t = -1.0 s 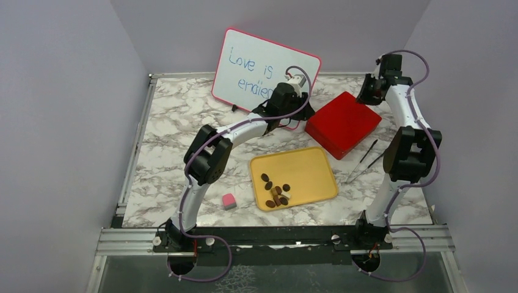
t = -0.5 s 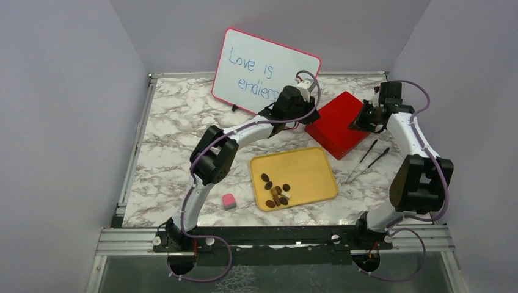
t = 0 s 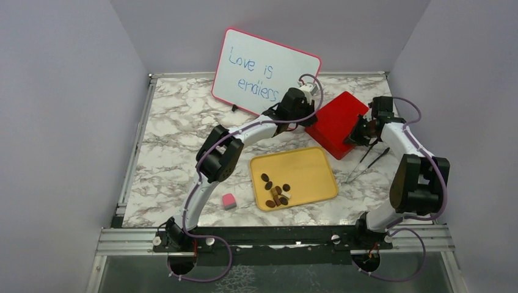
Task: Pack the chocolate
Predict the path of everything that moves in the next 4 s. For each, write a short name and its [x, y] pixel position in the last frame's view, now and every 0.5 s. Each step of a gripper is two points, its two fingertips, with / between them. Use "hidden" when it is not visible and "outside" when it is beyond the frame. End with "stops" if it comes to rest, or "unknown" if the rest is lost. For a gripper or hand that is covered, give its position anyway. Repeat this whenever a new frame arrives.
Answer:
robot's left gripper: [315, 119]/[316, 119] [310, 112]/[311, 112] [274, 99]/[286, 99] [253, 117]/[270, 120] [241, 132]/[262, 137] [240, 132]/[262, 139] [238, 132]/[260, 139] [235, 131]/[257, 138] [233, 131]/[255, 138]
robot's right gripper: [345, 142]/[345, 142] [337, 117]/[337, 117] [306, 119]/[306, 119] [311, 107]/[311, 107] [342, 87]/[342, 87] [346, 91]/[346, 91] [348, 87]/[348, 87] [346, 94]/[346, 94] [343, 99]/[350, 101]

